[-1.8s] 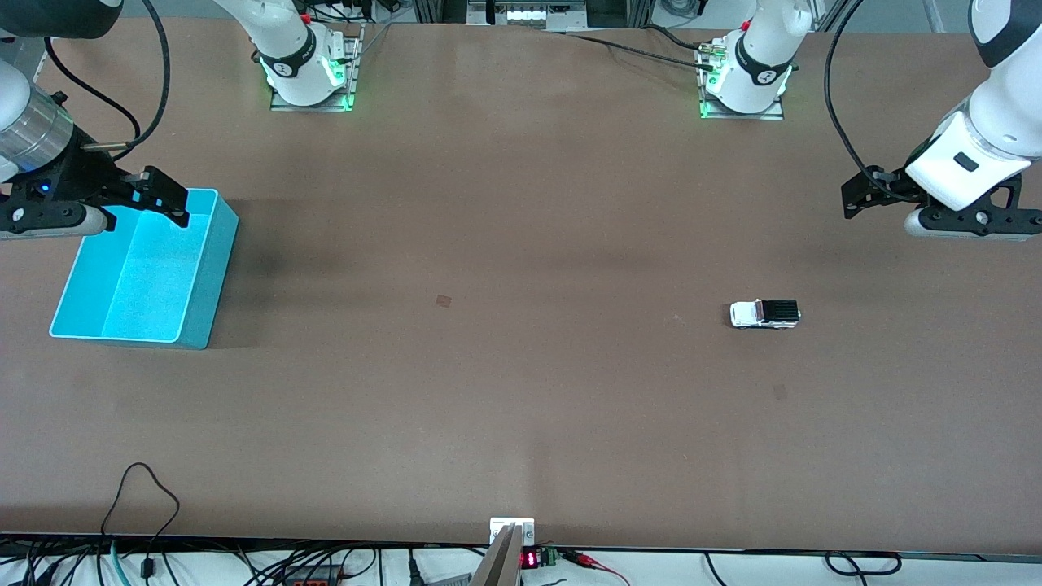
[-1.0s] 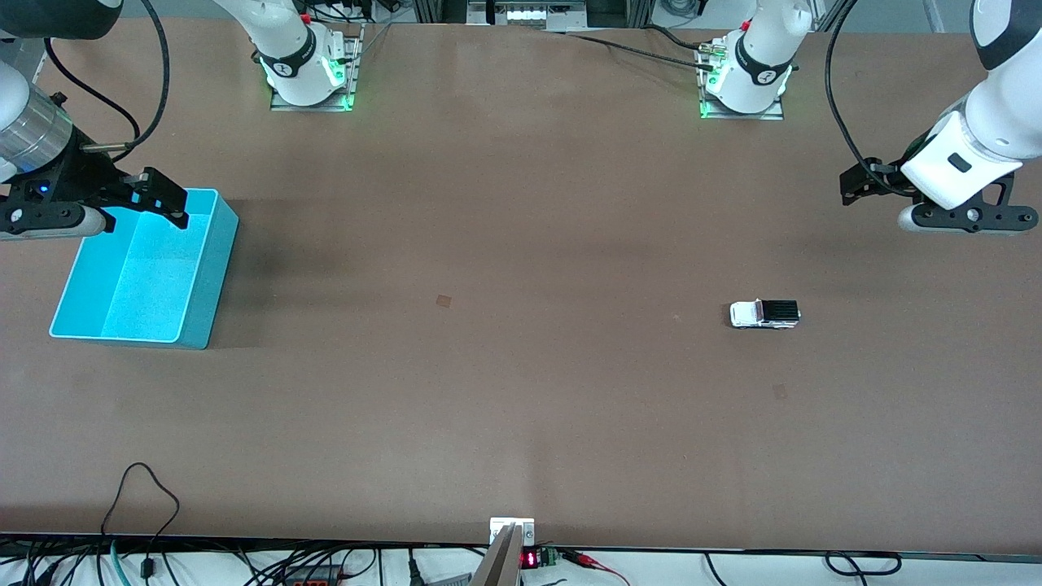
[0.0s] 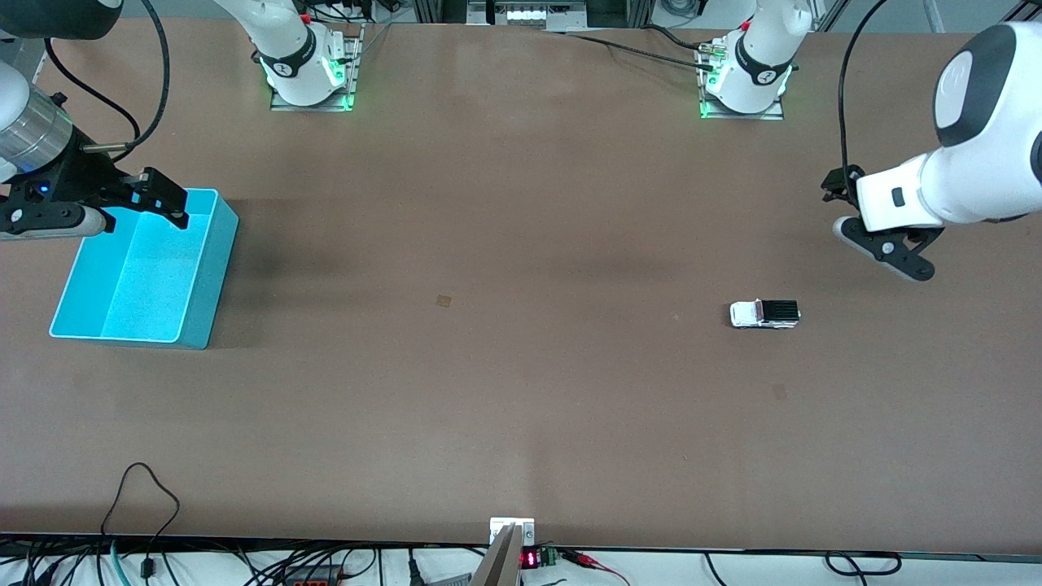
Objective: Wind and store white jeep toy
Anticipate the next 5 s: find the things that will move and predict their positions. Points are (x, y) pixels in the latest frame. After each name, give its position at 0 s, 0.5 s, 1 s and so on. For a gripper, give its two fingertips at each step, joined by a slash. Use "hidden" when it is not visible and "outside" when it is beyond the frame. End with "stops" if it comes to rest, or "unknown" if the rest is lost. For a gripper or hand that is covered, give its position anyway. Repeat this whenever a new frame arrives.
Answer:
white jeep toy: (765, 314) (765, 314) (765, 314) (765, 314) (765, 314) (765, 314) (767, 314) (799, 314) (835, 313) (859, 313) (865, 313)
robot's left gripper: (829, 197)/(878, 227) (816, 232)/(844, 276) (794, 257)/(807, 301) (777, 282)/(786, 324) (774, 290)/(781, 330) (771, 302)/(773, 324) (773, 302)/(775, 324) (795, 303)/(797, 324) (847, 301)/(850, 323) (868, 300)/(873, 322) (873, 300)/(876, 322)

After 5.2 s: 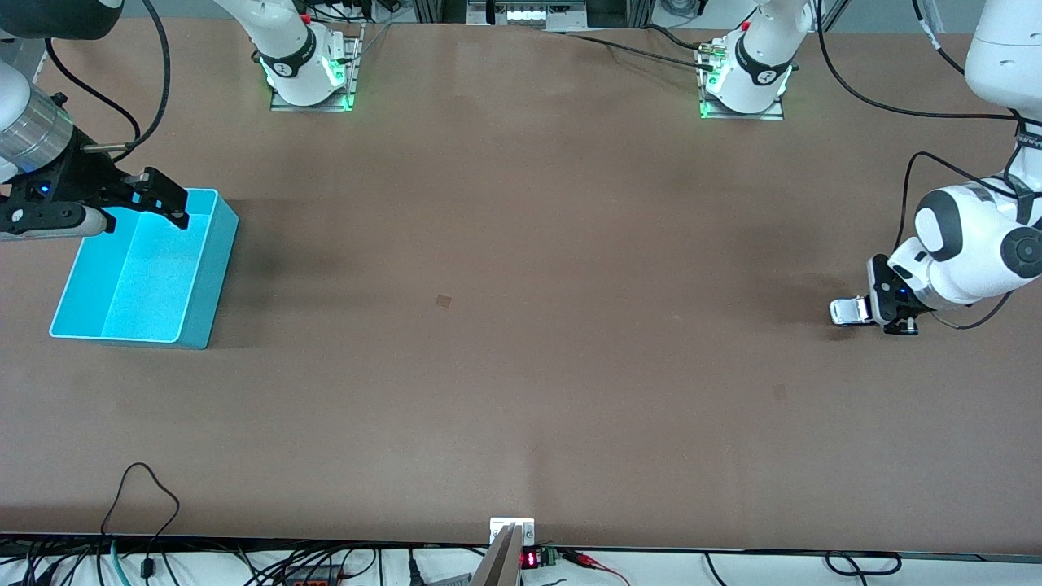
white jeep toy: (865, 313) (855, 310) (816, 311) (742, 317) (642, 324) (528, 330) (419, 338) (319, 342) (259, 345) (246, 347) (246, 347)
robot's left gripper: (872, 299)/(875, 321) (868, 282)/(869, 324) (885, 271)/(890, 317) (884, 255)/(896, 303) (864, 245)/(899, 289) (847, 259)/(909, 271) (867, 239)/(931, 241) (865, 231)/(929, 239) stops
robot's right gripper: (116, 227)/(183, 223) (116, 227)/(183, 223) (116, 227)/(183, 223) (116, 227)/(183, 223) (116, 227)/(183, 223) (116, 227)/(183, 223) (116, 227)/(183, 223) (116, 227)/(183, 224) (120, 235)/(185, 232) (123, 268)/(180, 244) (163, 328)/(195, 285)

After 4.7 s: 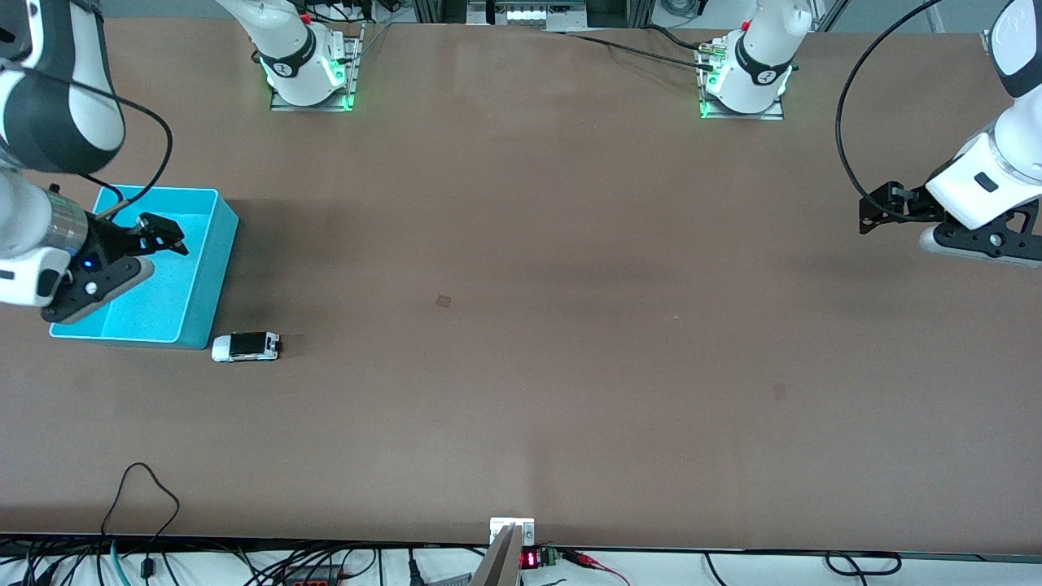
white jeep toy: (246, 347) (246, 347) (246, 347) (246, 347) (246, 349) (232, 348) (191, 344) (147, 332) (122, 283) (123, 260) (154, 252)
robot's right gripper: (132, 282)/(182, 251) (179, 347)/(204, 302) (221, 364)/(240, 321) (233, 365)/(250, 324) (244, 359)/(252, 336) (235, 372)/(243, 349) (193, 385)/(208, 361) (128, 338)/(155, 320) (101, 284)/(129, 283) (105, 261)/(131, 265) (142, 253)/(166, 257)

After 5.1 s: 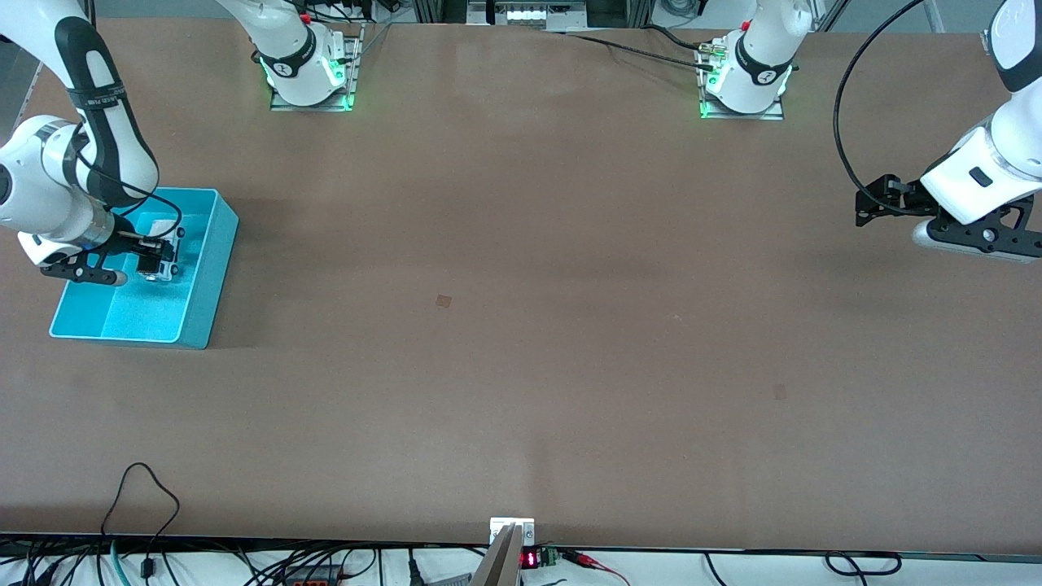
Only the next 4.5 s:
robot's right gripper: (146, 252)/(169, 256) (156, 248)/(179, 252) (154, 247)/(181, 251) (123, 256)/(166, 262) (91, 254)/(141, 256) (63, 267)/(122, 265) (66, 255)/(127, 250) (97, 243)/(158, 238) (113, 232)/(178, 228) (94, 215)/(161, 212)

